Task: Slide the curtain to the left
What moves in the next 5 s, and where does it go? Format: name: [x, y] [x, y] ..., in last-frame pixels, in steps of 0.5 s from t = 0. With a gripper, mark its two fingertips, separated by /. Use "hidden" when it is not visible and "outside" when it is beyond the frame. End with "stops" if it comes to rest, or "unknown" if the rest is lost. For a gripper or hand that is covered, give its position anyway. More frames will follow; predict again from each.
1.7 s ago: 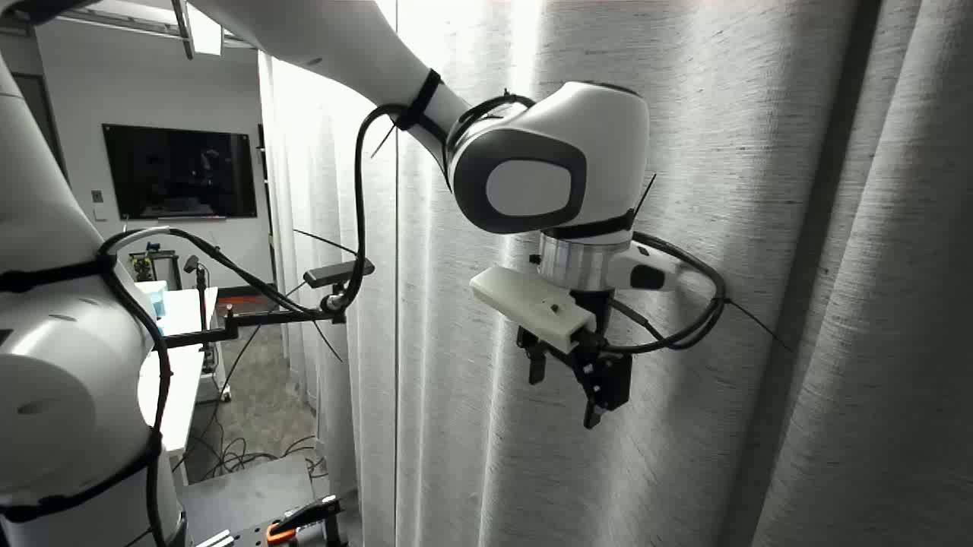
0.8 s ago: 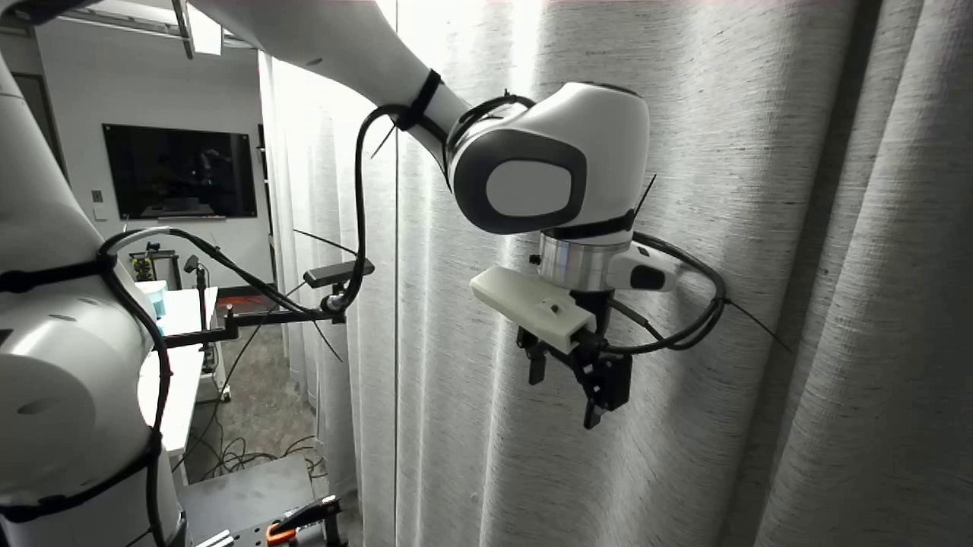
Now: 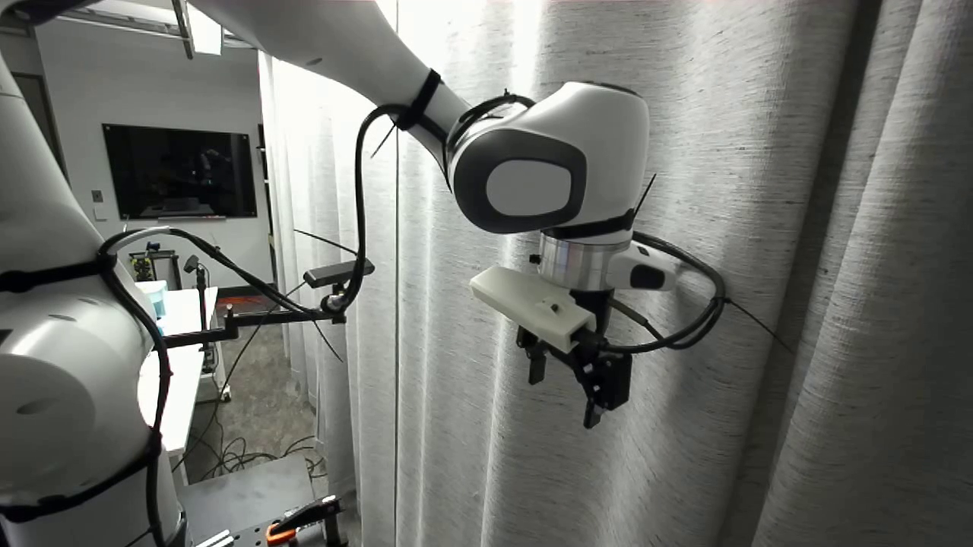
gripper: [591, 424]/[539, 385] [593, 428]/[540, 389] [637, 475]/[571, 424] [707, 524]/[618, 458] [799, 465]/[689, 413] [940, 398]/[781, 358] outside/[861, 315] [902, 338]/[776, 315] [927, 298]/[807, 289] [908, 315]/[851, 309] [791, 312]/[788, 312]

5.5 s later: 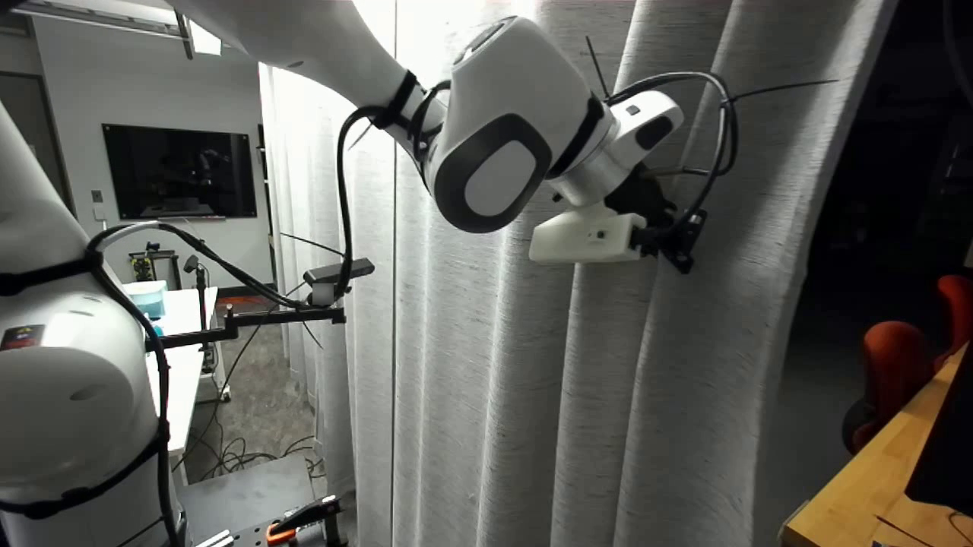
light gray curtain: [561, 267] [488, 266] [442, 264] [411, 264] [380, 263] [372, 263] [367, 263] [375, 263] [387, 264] [396, 264] [403, 264]
gripper: [687, 268]/[685, 268] [575, 232]/[574, 232] [505, 221]/[504, 221] [440, 216]/[438, 216] [397, 210]/[396, 210] [382, 207]/[381, 207] [381, 207]/[380, 208] [395, 213]/[394, 213] [422, 222]/[421, 222] [440, 228]/[439, 228] [439, 270]/[430, 271]

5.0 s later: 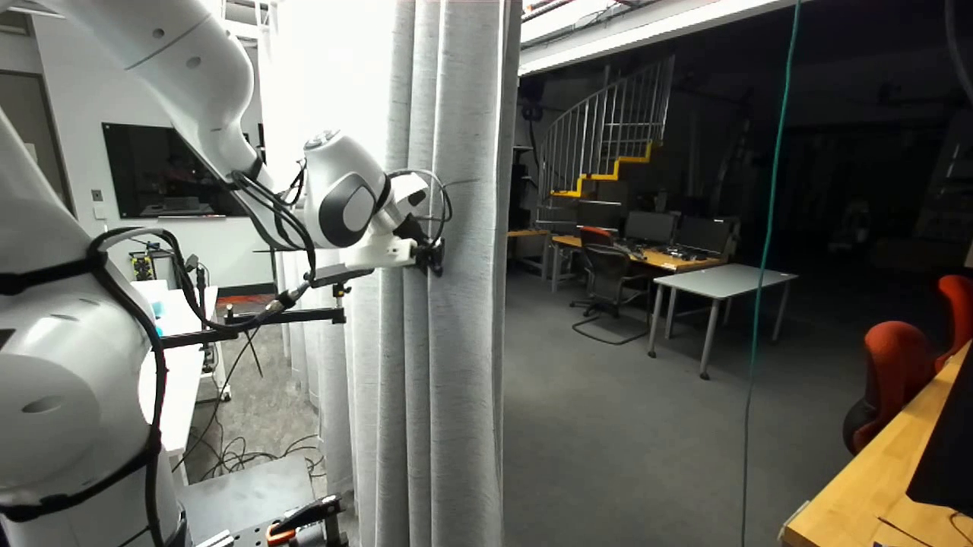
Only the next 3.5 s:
gripper: [439, 270]/[430, 271] [410, 351]/[379, 350] [414, 363]/[375, 358] [455, 358]/[416, 351] [523, 370]/[482, 357] [529, 366]/[491, 349] [520, 348]/[488, 330] [521, 345]/[492, 326]

